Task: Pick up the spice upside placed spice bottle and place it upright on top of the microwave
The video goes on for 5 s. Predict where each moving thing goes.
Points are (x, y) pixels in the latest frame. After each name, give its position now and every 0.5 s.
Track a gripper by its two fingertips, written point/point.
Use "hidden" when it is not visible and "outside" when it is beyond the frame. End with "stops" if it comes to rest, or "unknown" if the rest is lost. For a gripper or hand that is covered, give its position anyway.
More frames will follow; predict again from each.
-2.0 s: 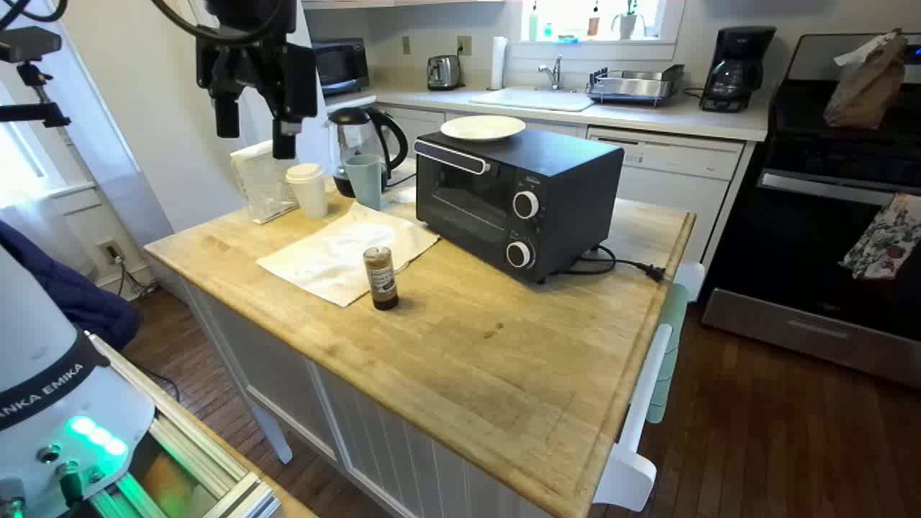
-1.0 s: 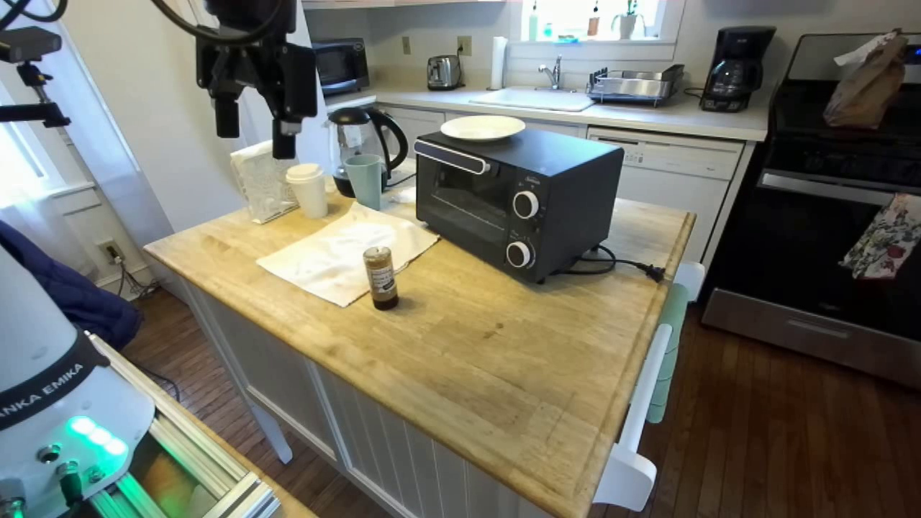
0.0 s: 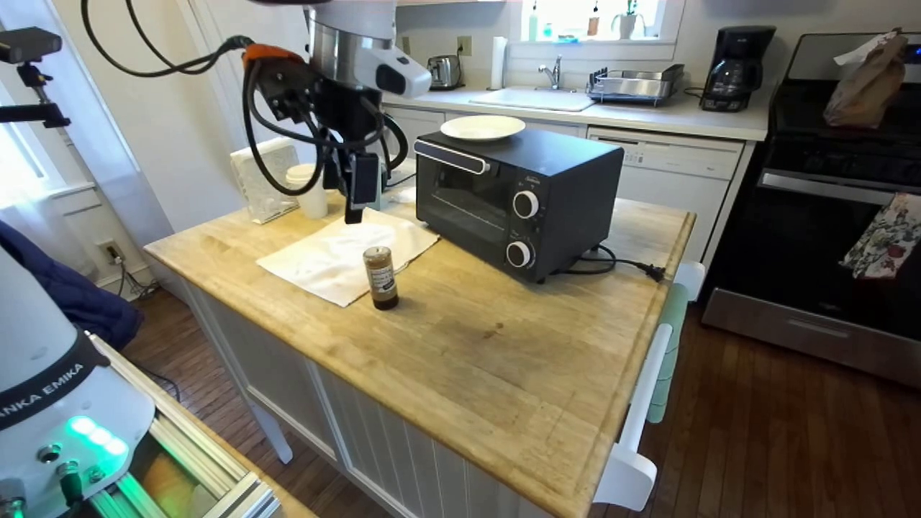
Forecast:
spice bottle with black cap: (381, 278) (381, 278) (381, 278) (381, 278) (381, 278) (383, 277) (390, 274) (405, 270) (415, 273) (418, 282) (419, 283)
gripper: (354, 222)/(333, 192) (367, 265)/(355, 235) (370, 278)/(363, 247) (377, 277)/(372, 245) (381, 284)/(378, 252) (378, 285)/(376, 269) (386, 283)/(387, 268) (397, 275)/(402, 260) (414, 274)/(421, 258) (412, 283)/(422, 263) (392, 300)/(406, 271)

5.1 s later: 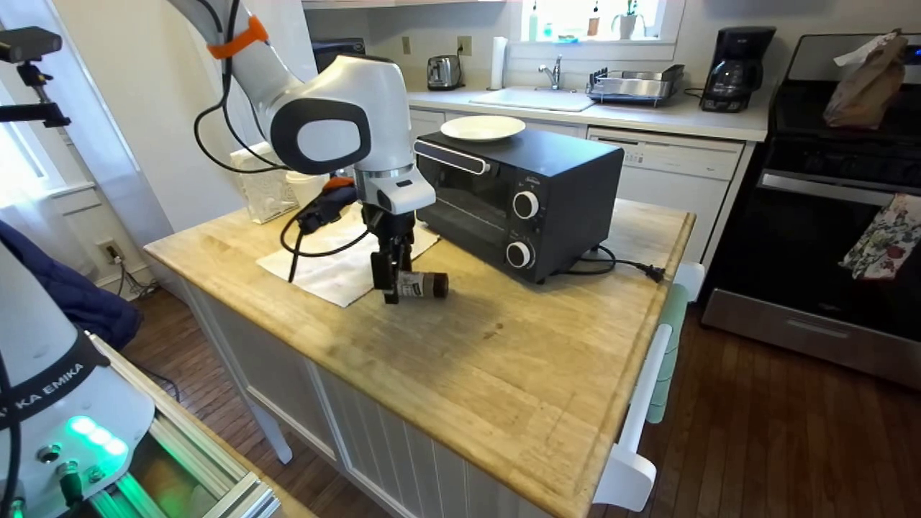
spice bottle with black cap: (419, 283) (419, 282) (419, 282) (420, 279) (422, 278) (423, 262) (437, 234) (452, 205) (475, 176) (504, 146) (522, 126)
gripper: (393, 300)/(406, 272) (414, 290)/(417, 259) (433, 284)/(433, 253) (439, 289)/(440, 269) (443, 290)/(444, 273) (444, 278)/(447, 257) (486, 206)/(486, 183) (488, 197)/(488, 174) (496, 190)/(495, 167) (532, 142)/(528, 120) (564, 102)/(556, 81)

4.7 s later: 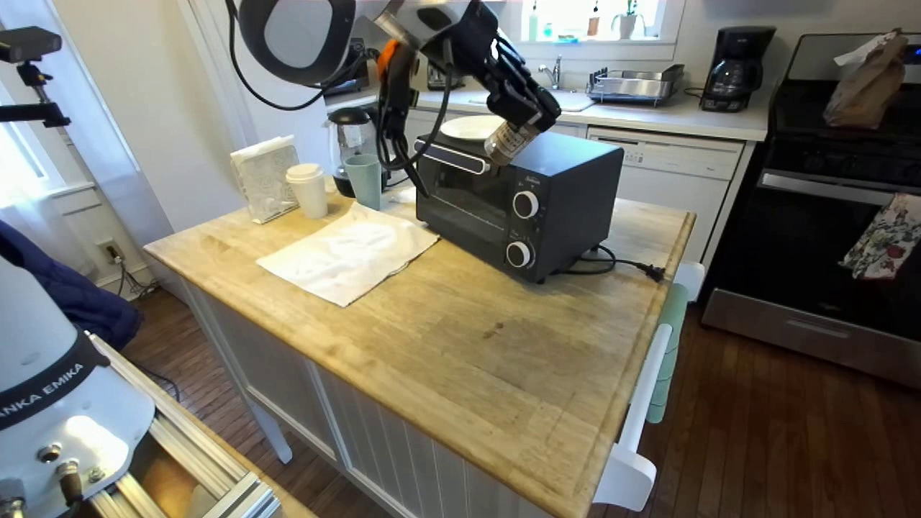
spice bottle with black cap: (518, 132) (525, 121) (533, 110) (540, 106) (545, 114) (550, 125) stops
gripper: (548, 123)/(542, 101) (572, 91)/(563, 72) (565, 72)/(552, 60) (557, 82)/(543, 73) (561, 89)/(546, 82) (569, 111)/(554, 102) (567, 103)/(552, 96) (569, 110)/(553, 103) (577, 111)/(548, 98) (598, 96)/(565, 81) (597, 89)/(563, 73)

